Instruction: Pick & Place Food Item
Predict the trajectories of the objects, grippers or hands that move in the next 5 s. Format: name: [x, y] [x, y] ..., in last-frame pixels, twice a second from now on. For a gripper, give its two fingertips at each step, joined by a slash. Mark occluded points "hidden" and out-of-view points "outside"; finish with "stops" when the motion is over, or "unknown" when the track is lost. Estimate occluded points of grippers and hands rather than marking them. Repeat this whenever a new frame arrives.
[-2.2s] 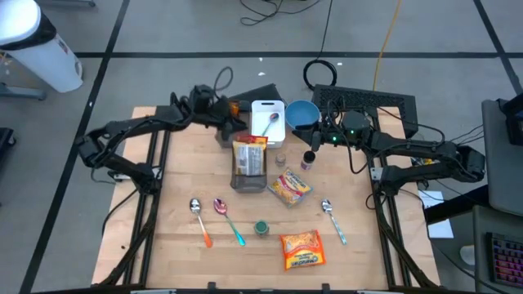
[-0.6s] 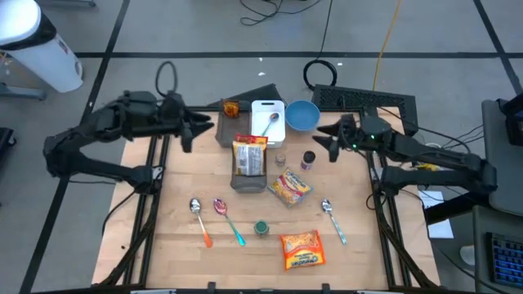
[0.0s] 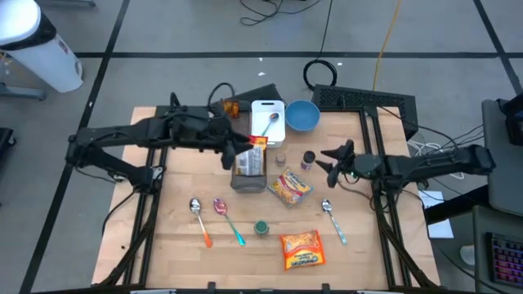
purple bottle with black cap: [308, 160] [308, 160] [308, 160] [308, 160] [308, 160] [308, 160] [308, 160] [308, 159] [302, 156] [295, 151] [288, 147]
robot's right gripper: [315, 161]/[320, 153] [315, 162]/[321, 153] [311, 167]/[319, 153] [305, 168]/[314, 155] [305, 172]/[314, 159] [302, 170]/[311, 157] [302, 166]/[310, 157] [302, 165]/[308, 159] [300, 167]/[305, 160] [295, 157]/[299, 149] [284, 150]/[286, 140]

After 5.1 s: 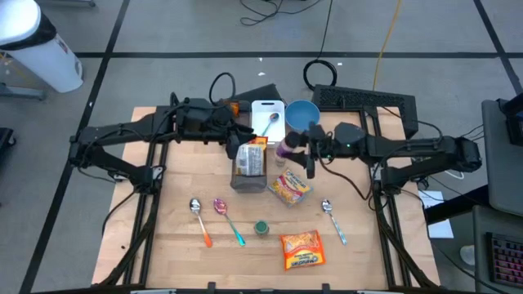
purple bottle with black cap: [287, 146] [283, 155] [283, 154] [283, 157] [282, 156] [278, 155] stops
robot's left gripper: [254, 130]/[257, 135] [257, 131]/[258, 135] [264, 133]/[263, 140] [273, 141]/[274, 149] [279, 138]/[279, 149] [279, 139]/[280, 150] [279, 135]/[280, 147] [284, 136]/[286, 147] [284, 135]/[286, 145] stops
robot's right gripper: [281, 154]/[282, 144] [278, 166]/[277, 156] [277, 164]/[276, 155] [280, 169]/[277, 161] [277, 169]/[274, 162] [274, 162]/[271, 156] stops

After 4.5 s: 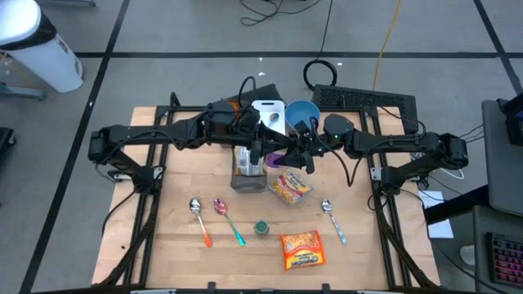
purple bottle with black cap: [277, 153] [278, 151] [278, 148] [269, 137] [235, 114] [216, 106] [215, 110] [215, 114] [224, 113] [233, 114] [238, 115]
robot's left gripper: [284, 136]/[286, 144] [285, 134]/[287, 142] [286, 132]/[287, 141] [277, 119]/[278, 128] [234, 93]/[240, 101] [219, 84]/[227, 91] [212, 95]/[220, 99] [211, 102]/[219, 105] [227, 98]/[236, 101] [239, 96]/[248, 100] [243, 99]/[251, 103]
robot's right gripper: [274, 163]/[271, 156] [274, 162]/[271, 156] [276, 164]/[271, 154] [279, 153]/[274, 143] [281, 144]/[277, 135] [278, 132]/[279, 123] [280, 116]/[285, 110] [280, 115]/[289, 109] [282, 113]/[290, 108] [285, 116]/[294, 110] [286, 115]/[294, 109]

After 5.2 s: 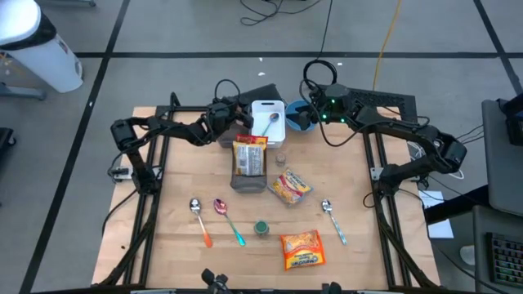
robot's left gripper: [243, 98]/[251, 103] [240, 97]/[248, 102] [234, 101]/[243, 104] [239, 101]/[248, 105] [241, 99]/[250, 104] [240, 99]/[250, 103] [245, 95]/[254, 101] [228, 92]/[237, 99] [217, 88]/[224, 96] [205, 113]/[210, 124] [216, 125]/[216, 135]
robot's right gripper: [286, 115]/[294, 109] [286, 115]/[294, 109] [286, 116]/[294, 110] [287, 119]/[295, 114] [287, 118]/[294, 114] [287, 118]/[294, 114] [287, 118]/[294, 114] [285, 114]/[291, 109] [284, 107]/[290, 99] [275, 117]/[281, 105] [272, 121]/[278, 110]

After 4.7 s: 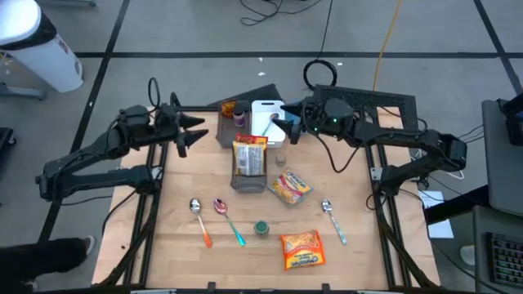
robot's left gripper: [207, 121]/[210, 131] [223, 121]/[219, 129] [236, 114]/[229, 120] [227, 127]/[223, 130] [223, 153]/[222, 156] [210, 169]/[211, 172] [206, 163]/[208, 166] [203, 165]/[208, 170] [194, 193]/[201, 193] [198, 230]/[208, 229] [194, 227]/[205, 225]
robot's right gripper: [273, 120]/[279, 108] [271, 122]/[278, 110] [271, 130]/[275, 117] [273, 144]/[272, 130] [274, 141]/[271, 131] [273, 140]/[272, 132] [272, 142]/[272, 134] [271, 146]/[271, 136] [272, 147]/[271, 136] [273, 153]/[273, 143] [273, 157]/[272, 146]

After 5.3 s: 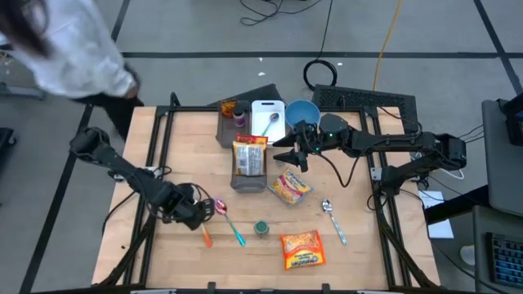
orange-handled spoon: [201, 222] [201, 222] [201, 222] [201, 222] [201, 222] [201, 222] [202, 217] [203, 203] [213, 166] [222, 131] [235, 114]
robot's left gripper: [193, 217]/[203, 215] [191, 216]/[202, 215] [193, 219]/[203, 218] [194, 221]/[205, 220] [196, 224]/[205, 223] [199, 223]/[202, 223] [200, 223]/[201, 223] [201, 207]/[201, 207] [211, 162]/[211, 162] [228, 129]/[228, 129] [238, 113]/[238, 113]
robot's right gripper: [273, 157]/[272, 146] [273, 158]/[272, 147] [273, 158]/[272, 146] [273, 158]/[272, 147] [273, 158]/[272, 147] [273, 158]/[272, 147] [273, 159]/[272, 148] [273, 162]/[272, 151] [271, 162]/[270, 151] [260, 152]/[262, 142] [245, 151]/[249, 144]

